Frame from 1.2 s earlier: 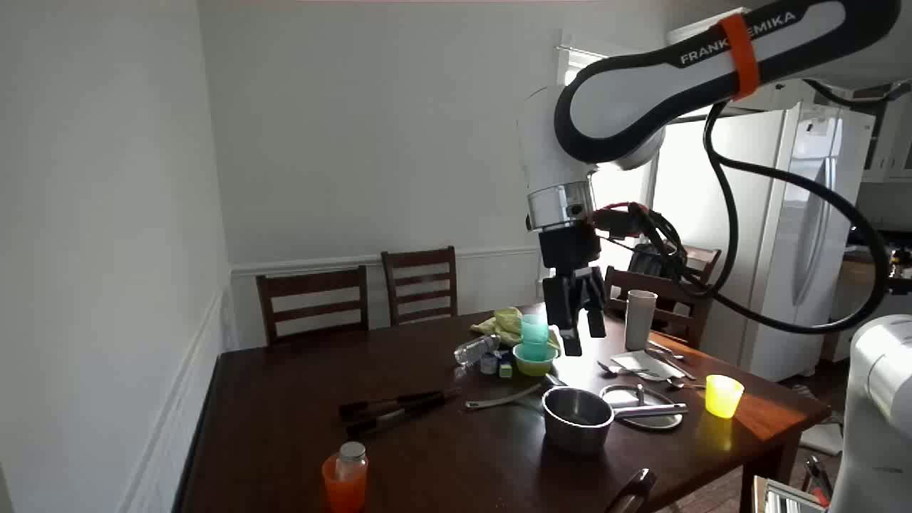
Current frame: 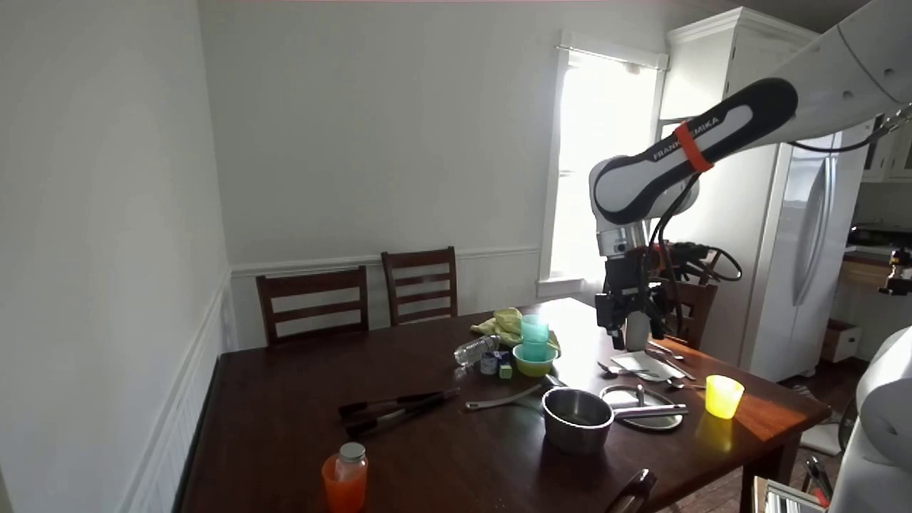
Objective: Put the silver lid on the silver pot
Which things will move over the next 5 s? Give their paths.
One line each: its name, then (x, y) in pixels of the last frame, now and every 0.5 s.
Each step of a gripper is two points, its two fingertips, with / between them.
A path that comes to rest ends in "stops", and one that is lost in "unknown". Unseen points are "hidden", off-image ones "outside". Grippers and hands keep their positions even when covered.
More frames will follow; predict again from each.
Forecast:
silver lid: (640, 406) (640, 406) (640, 406) (640, 406) (640, 406) (640, 406) (640, 406) (639, 406) (634, 395) (625, 361) (602, 352)
gripper: (657, 337)/(621, 347) (675, 363)/(633, 364) (678, 374)/(635, 373) (679, 376)/(638, 369) (666, 382)/(628, 370) (660, 393)/(624, 381) (654, 399)/(623, 389) (644, 398)/(632, 394) (640, 392)/(634, 391) (634, 352)/(628, 350) (605, 335)/(599, 333)

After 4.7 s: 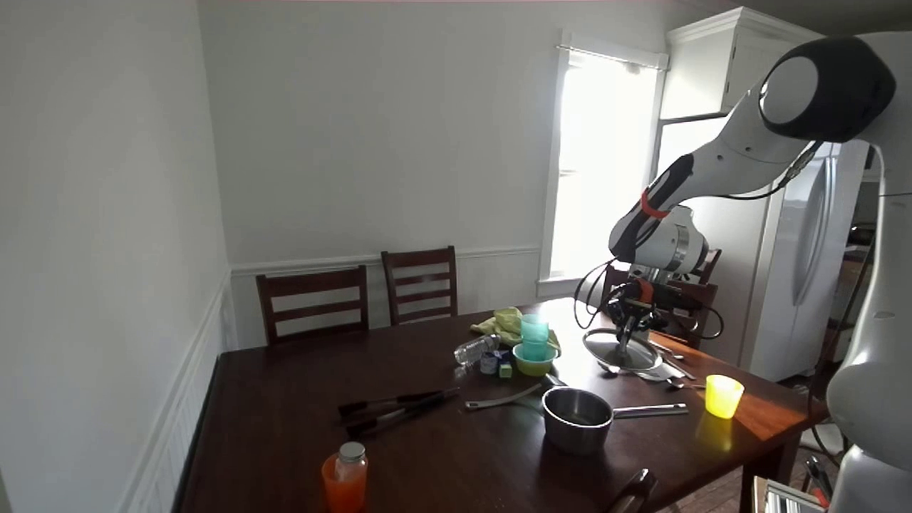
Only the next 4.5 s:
silver lid: (621, 349) (593, 354) (587, 386) (587, 396) (583, 399) (581, 402) stops
gripper: (626, 341)/(620, 340) (596, 340)/(590, 338) (590, 374)/(584, 373) (590, 386)/(584, 385) (586, 389)/(579, 387) (586, 393)/(580, 391) (582, 394)/(576, 393) (582, 395)/(566, 392) (584, 391)/(551, 384) (583, 384)/(547, 378)

